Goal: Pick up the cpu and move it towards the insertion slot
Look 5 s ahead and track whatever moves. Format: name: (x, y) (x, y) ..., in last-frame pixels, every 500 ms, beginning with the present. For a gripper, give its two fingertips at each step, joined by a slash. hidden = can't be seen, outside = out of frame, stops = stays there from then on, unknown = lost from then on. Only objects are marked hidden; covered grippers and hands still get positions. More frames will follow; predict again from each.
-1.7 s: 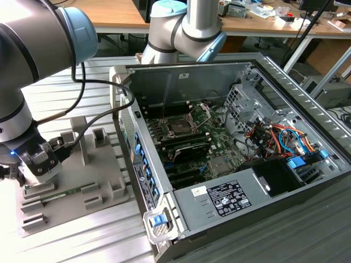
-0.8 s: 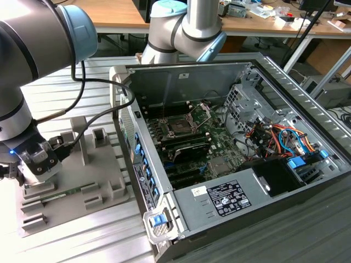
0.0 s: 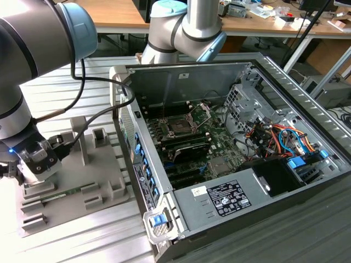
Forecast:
silver square CPU: (36, 176) (35, 175) (35, 174) (34, 173) (32, 170) (31, 167) (29, 165) (29, 164) (28, 163) stops
gripper: (52, 175)/(28, 183) (52, 174)/(28, 182) (51, 173)/(27, 181) (51, 173)/(27, 181) (50, 172)/(26, 180) (48, 166)/(22, 174) (47, 165)/(21, 173) (47, 165)/(21, 173) (46, 164)/(20, 172) stops

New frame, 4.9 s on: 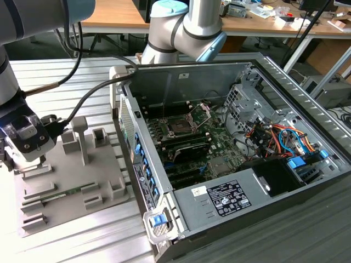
silver square CPU: (27, 161) (26, 160) (25, 158) (25, 157) (24, 155) (23, 154) (22, 153) (22, 152) (21, 151) stops
gripper: (45, 162)/(19, 170) (45, 161)/(18, 169) (44, 159)/(17, 167) (43, 158)/(16, 166) (43, 157)/(15, 165) (42, 155)/(14, 164) (42, 154)/(14, 162) (41, 153)/(13, 161) (41, 152)/(12, 160) stops

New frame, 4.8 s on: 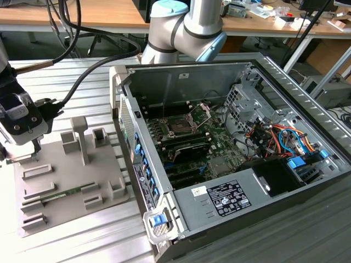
silver square CPU: (20, 150) (19, 149) (19, 149) (18, 148) (17, 147) (16, 145) (15, 143) (14, 141) (13, 139) (12, 136) (10, 134)
gripper: (40, 151)/(11, 159) (39, 150)/(11, 158) (39, 149)/(10, 157) (39, 148)/(9, 156) (38, 147)/(9, 155) (37, 146)/(8, 154) (37, 144)/(6, 152) (35, 142)/(5, 150) (35, 140)/(4, 148) (34, 138)/(3, 146) (33, 137)/(1, 145)

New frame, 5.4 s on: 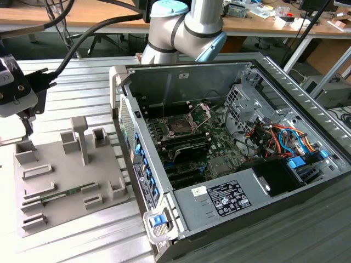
silver square CPU: (9, 133) (8, 130) (6, 126) (3, 122) (2, 120) (3, 118) (7, 118) (15, 117) (25, 116) (35, 114) (46, 113)
gripper: (32, 135)/outside (31, 132)/outside (30, 130)/outside (28, 126)/outside (26, 122)/outside (26, 122)/outside (27, 121)/outside (37, 120)/(3, 128) (45, 119)/(12, 126) (55, 117)/(24, 125) (65, 116)/(35, 123)

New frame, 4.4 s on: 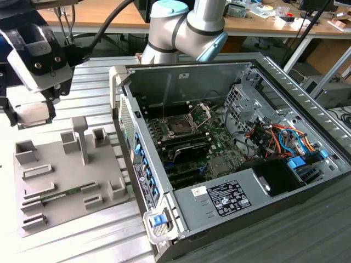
silver square CPU: (33, 115) (44, 113) (53, 112) (69, 110) (81, 109) (92, 107) (102, 106) (113, 105) (123, 104) (134, 103) (144, 102)
gripper: (53, 118)/(21, 125) (64, 116)/(33, 123) (73, 115)/(43, 122) (85, 113)/(56, 120) (96, 111)/(69, 118) (107, 110)/(80, 116) (117, 108)/(91, 114) (124, 107)/(99, 113) (132, 106)/(108, 112) (141, 105)/(117, 110) (155, 103)/(132, 108)

